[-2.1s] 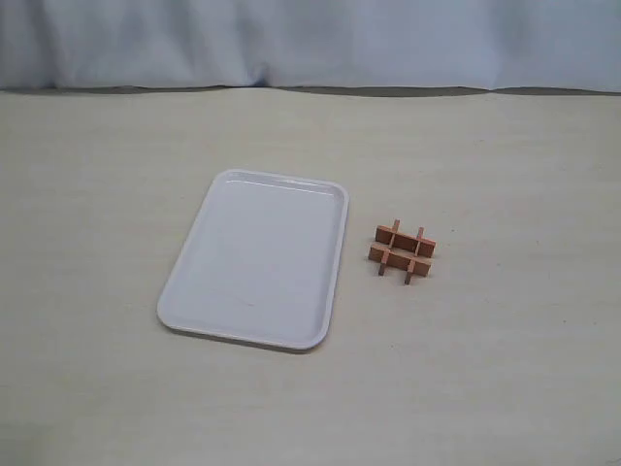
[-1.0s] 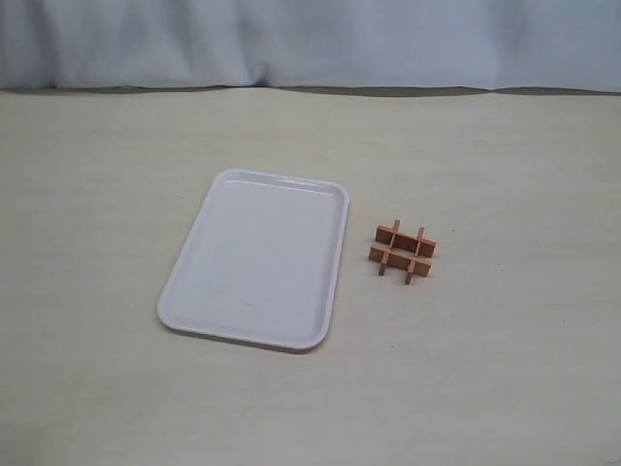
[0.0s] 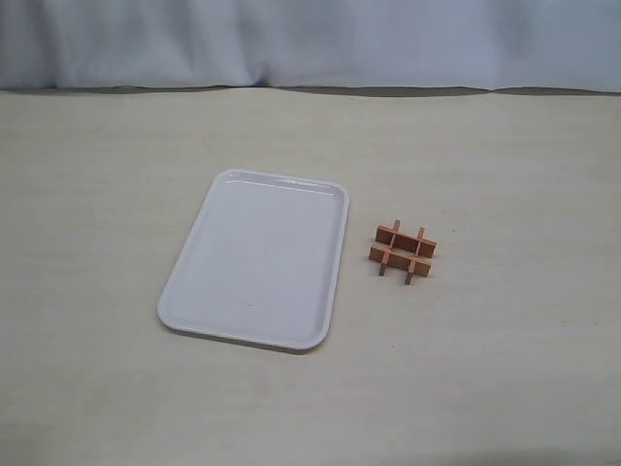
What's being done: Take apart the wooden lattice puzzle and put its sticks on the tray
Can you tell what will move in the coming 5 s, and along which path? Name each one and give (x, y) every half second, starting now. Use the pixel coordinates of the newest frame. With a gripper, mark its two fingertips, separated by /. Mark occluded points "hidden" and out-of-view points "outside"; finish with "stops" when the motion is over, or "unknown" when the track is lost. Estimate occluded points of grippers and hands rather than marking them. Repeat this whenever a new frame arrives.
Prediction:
robot's right gripper: outside (449, 145)/(453, 145) (457, 204)/(462, 203) (441, 211)/(445, 210) (436, 216)/(445, 216) (411, 221)/(434, 222) (410, 232)/(424, 233) (415, 232)/(421, 233) (415, 232)/(420, 232) (409, 234)/(431, 236) (438, 197)/(454, 184)

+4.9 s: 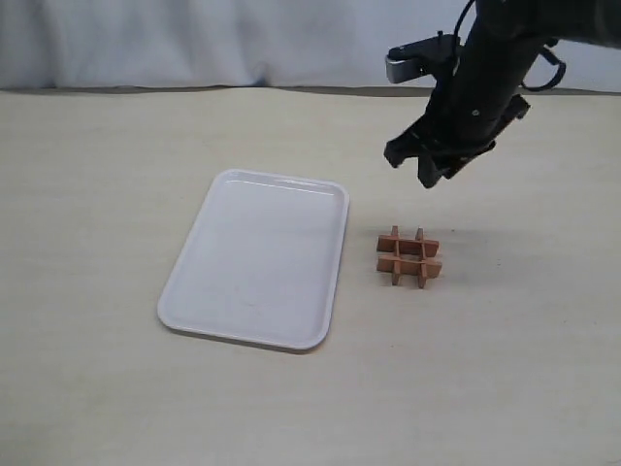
notched wooden stick: (408, 247) (408, 247) (408, 247) (408, 247) (410, 248) (414, 235) (387, 207) (317, 174) (212, 153) (222, 217) (245, 234)
robot's right gripper: (423, 184)/(444, 175) (462, 256)/(464, 237) (440, 241)/(438, 220) (442, 260)/(438, 240) (438, 254)/(438, 249) (445, 243)/(444, 238) (430, 219)/(430, 214) (348, 199)/(350, 196) (235, 195)/(239, 191) (248, 247)/(251, 243) (271, 258)/(273, 253)

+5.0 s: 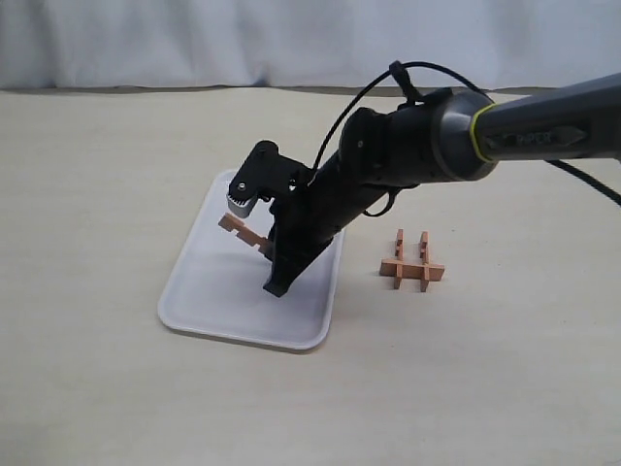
notched wooden stick: (245, 234) (248, 238) (251, 242) (254, 247) stops
robot's right gripper: (271, 258)/(273, 253) (275, 267)/(288, 244) (250, 228)/(289, 181) (343, 214)/(353, 193) (418, 237)/(420, 233) (454, 271)/(455, 268) (448, 313)/(451, 281) (439, 290)/(435, 255) (447, 291)/(444, 258) (441, 282)/(441, 277) (442, 280)/(441, 275)

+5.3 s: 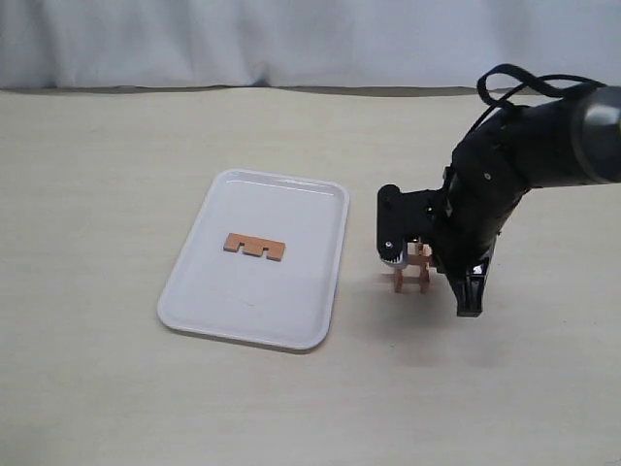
notched wooden stick: (414, 258) (392, 215) (370, 172) (326, 161) (263, 191) (251, 200) (242, 221) (240, 236) stops
robot's right gripper: (445, 268)/(444, 263) (447, 237)/(447, 231) (415, 220)/(417, 215) (354, 179)/(358, 177) (267, 233)/(271, 228) (259, 224)/(263, 219) (254, 243)/(273, 221) (236, 248)/(288, 214) (218, 224)/(274, 186) (262, 272)/(311, 236) (277, 273)/(328, 246)

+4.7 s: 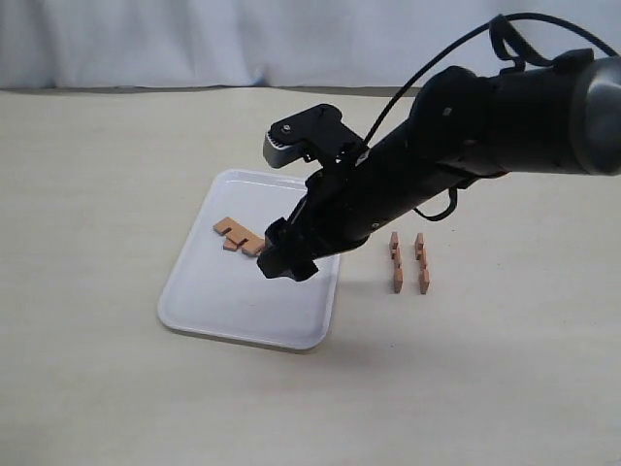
notched wooden stick: (422, 263) (422, 263) (422, 263) (424, 261) (426, 260) (428, 258) (364, 218) (301, 178) (256, 164) (238, 191) (232, 218)
robot's right gripper: (265, 271)/(313, 236) (332, 255)/(362, 236) (408, 234)/(439, 226) (409, 251)/(438, 243) (406, 269)/(431, 263) (423, 260)/(427, 259) (420, 197)/(425, 196) (352, 184)/(357, 184) (222, 161)/(227, 159) (226, 197)/(230, 195) (228, 209)/(233, 206)

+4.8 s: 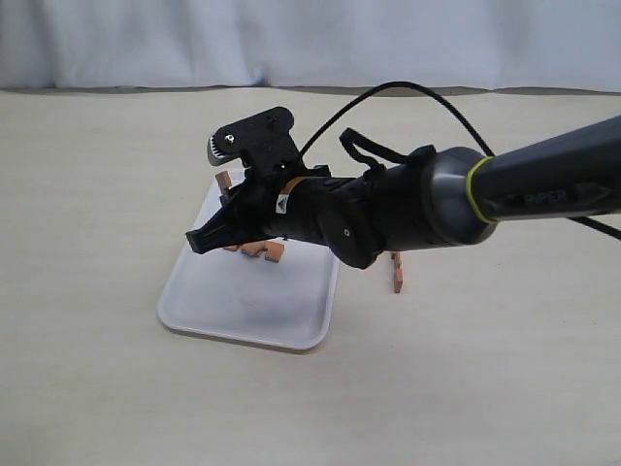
notched wooden stick: (240, 236) hidden hidden (244, 231) (244, 231) (244, 231) (244, 231) (244, 231) (244, 231) (238, 225) (236, 222)
notched wooden stick: (232, 205) (231, 237) (231, 269) stops
notched wooden stick: (396, 262) (396, 262) (396, 262) (396, 262) (396, 262) (396, 262) (398, 258) (404, 248) (308, 222) (290, 267) (283, 284)
robot's right gripper: (228, 204)/(232, 202) (211, 222)/(252, 202) (214, 241)/(261, 217) (236, 233)/(264, 219) (326, 222)/(352, 212) (359, 250)/(402, 234) (380, 263)/(385, 261) (392, 244)/(397, 242) (294, 216)/(299, 215) (249, 235)/(286, 229) (283, 235)/(289, 234)

